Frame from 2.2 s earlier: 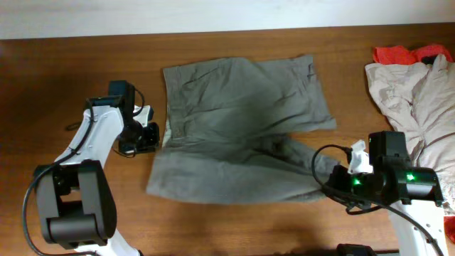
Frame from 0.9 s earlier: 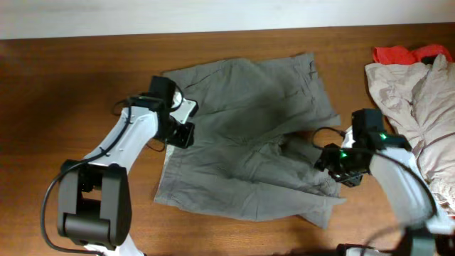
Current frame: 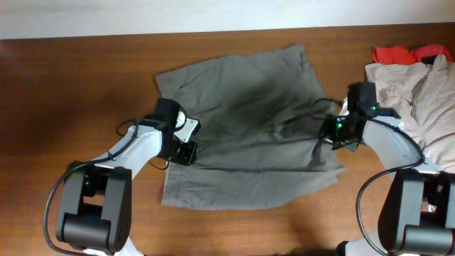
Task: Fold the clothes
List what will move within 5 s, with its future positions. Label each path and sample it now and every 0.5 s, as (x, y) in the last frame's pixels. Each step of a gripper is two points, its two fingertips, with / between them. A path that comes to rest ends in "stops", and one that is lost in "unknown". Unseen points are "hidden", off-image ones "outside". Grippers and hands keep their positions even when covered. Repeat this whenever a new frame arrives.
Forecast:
grey shorts: (245, 131) (242, 129) (233, 129) (224, 130) stops
robot's left gripper: (188, 158)/(195, 159) (184, 148)/(193, 150) (172, 144)/(181, 144) (158, 142)/(167, 141) stops
robot's right gripper: (325, 138)/(325, 138) (323, 152)/(342, 159) (317, 169)/(335, 177) (290, 182)/(303, 181) (284, 187)/(296, 185) (290, 194)/(307, 194) (283, 200)/(298, 199) (282, 190)/(299, 191) (279, 185)/(295, 186) (282, 175)/(298, 174) (287, 183)/(306, 183)

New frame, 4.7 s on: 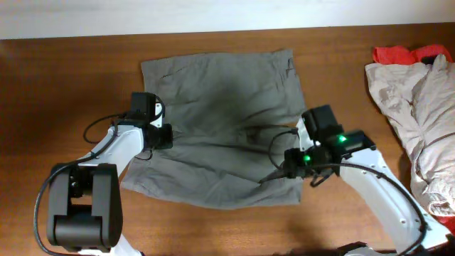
robot's left gripper: (156, 140)/(168, 139) (155, 140)/(168, 139) (155, 140)/(168, 139) (155, 140)/(168, 139) (155, 140)/(168, 139) (155, 140)/(168, 139) (154, 140)/(170, 139) (154, 141)/(172, 140) (154, 140)/(172, 140) (156, 144)/(174, 143) (170, 146)/(188, 148)
robot's right gripper: (284, 170)/(303, 169) (285, 189)/(303, 189) (282, 193)/(295, 193) (288, 198)/(289, 198) (295, 210)/(295, 210) (297, 222)/(302, 223) (283, 191)/(292, 192) (293, 173)/(310, 176) (303, 162)/(318, 167) (305, 150)/(308, 151) (307, 149)/(322, 152)

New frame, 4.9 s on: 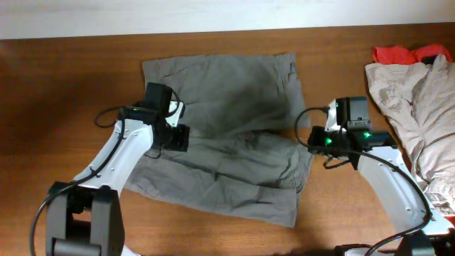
grey shorts: (223, 137) (223, 137) (225, 135) (227, 134) (230, 132) stops
robot's left gripper: (167, 141)/(186, 142) (177, 156)/(195, 158) (184, 156)/(193, 157) (189, 160)/(191, 160) stops
robot's right gripper: (309, 142)/(317, 143) (303, 157)/(321, 161) (300, 162)/(305, 163) (319, 151)/(320, 151) (314, 139)/(315, 140) (315, 142)/(315, 142) (331, 141)/(333, 144) (329, 149)/(340, 158) (321, 154)/(330, 160) (321, 155)/(321, 155) (309, 146)/(309, 146)

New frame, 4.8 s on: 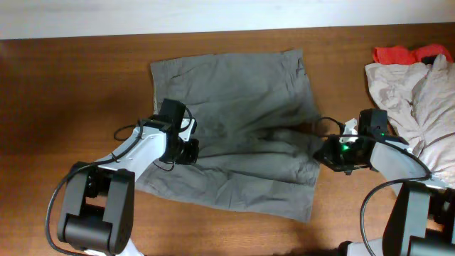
robot's left gripper: (190, 158)/(192, 159) (190, 158)/(191, 158) (189, 158)/(191, 158) (188, 158)/(192, 158) (178, 126)/(193, 129) (181, 119)/(191, 122) (174, 125)/(179, 126) (151, 124)/(159, 125) (168, 128)/(173, 130) (161, 124)/(165, 125) (150, 115)/(158, 116)
robot's right gripper: (315, 156)/(315, 156) (312, 132)/(312, 132) (329, 125)/(336, 137) (328, 132)/(339, 140) (332, 159)/(349, 166) (324, 193)/(338, 203) (301, 199)/(315, 203) (281, 205)/(299, 206) (285, 207)/(297, 208) (293, 215)/(303, 216) (295, 217)/(306, 219)

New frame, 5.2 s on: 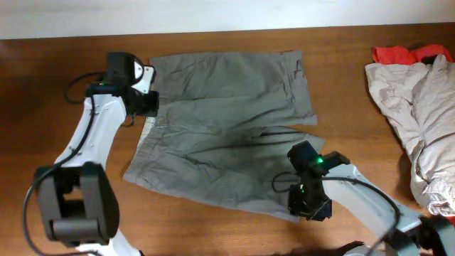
robot's left gripper: (143, 105)/(156, 106) (128, 93)/(150, 93) (159, 94)/(170, 95) (197, 87)/(197, 87) (200, 101)/(200, 101) (197, 103)/(197, 103) (195, 102)/(195, 102) (194, 75)/(194, 75) (196, 83)/(196, 83) (186, 85)/(186, 85) (166, 85)/(173, 86)
robot's right gripper: (294, 216)/(306, 218) (282, 183)/(310, 188) (269, 164)/(291, 167) (277, 95)/(278, 95) (269, 93)/(269, 93) (294, 88)/(294, 88) (314, 87)/(314, 87) (284, 65)/(284, 65) (284, 81)/(284, 81) (314, 83)/(314, 83) (339, 74)/(342, 75)

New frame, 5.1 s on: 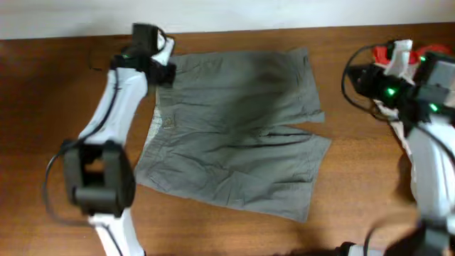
robot's left gripper: (156, 71)/(169, 74) (134, 94)/(145, 95) (102, 134)/(129, 127) (128, 173)/(151, 159) (146, 177)/(157, 169) (147, 177)/(156, 171) (123, 190)/(143, 170) (143, 176)/(143, 176) (135, 157)/(135, 157) stops
robot's right gripper: (348, 70)/(352, 71) (348, 122)/(357, 125) (335, 157)/(352, 163) (319, 186)/(336, 194) (312, 191)/(327, 199) (311, 191)/(327, 199) (312, 188)/(327, 197) (312, 188)/(327, 197) (313, 185)/(328, 194) (306, 193)/(320, 205) (288, 212)/(307, 222)

